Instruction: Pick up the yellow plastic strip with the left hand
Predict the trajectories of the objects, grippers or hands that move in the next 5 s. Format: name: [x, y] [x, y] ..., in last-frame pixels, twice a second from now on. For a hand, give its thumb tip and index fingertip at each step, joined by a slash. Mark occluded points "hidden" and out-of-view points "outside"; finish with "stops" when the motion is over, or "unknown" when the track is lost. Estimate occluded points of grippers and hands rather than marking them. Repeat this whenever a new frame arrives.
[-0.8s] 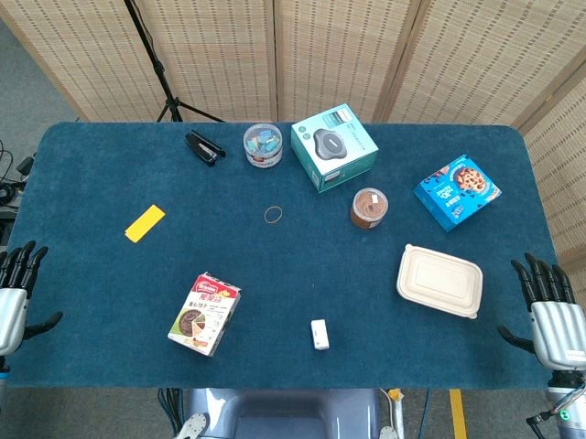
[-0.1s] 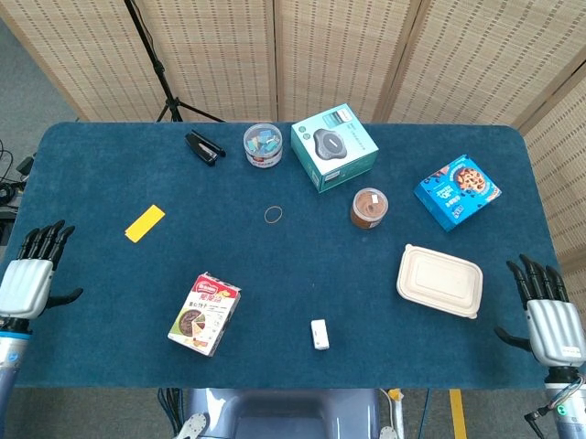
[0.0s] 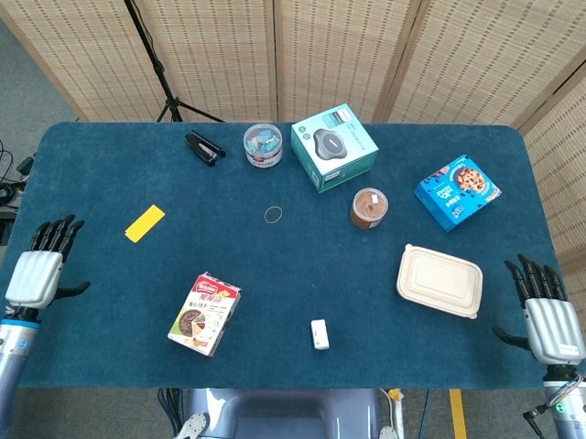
left robot hand: [89, 283]/[83, 221] [107, 265]/[106, 206] [124, 250]/[125, 197] [133, 242]/[135, 197] [136, 244]/[138, 201] [137, 240]/[140, 196] [134, 231]/[139, 186] [123, 246]/[128, 202] [127, 243]/[132, 217] [130, 241]/[135, 227] [132, 241]/[136, 231]

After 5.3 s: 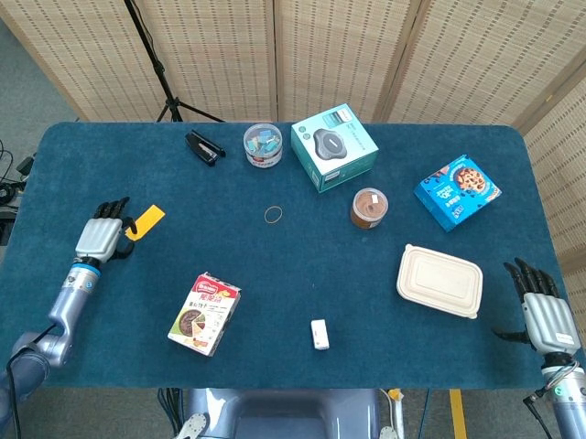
yellow plastic strip: [145, 222] [145, 222] [145, 222] [145, 222] [145, 222] [145, 221] [145, 221] [146, 218] [149, 214] [160, 203] [169, 196]
left robot hand: [133, 241]/[136, 232] [132, 241]/[134, 233] [131, 240]/[132, 235] [131, 239]/[132, 235] [131, 238]/[133, 236] [130, 236]/[134, 233] [130, 233]/[134, 231] [130, 222]/[133, 219] [137, 209]/[140, 207] [152, 192]/[155, 190] [158, 184]/[161, 181]

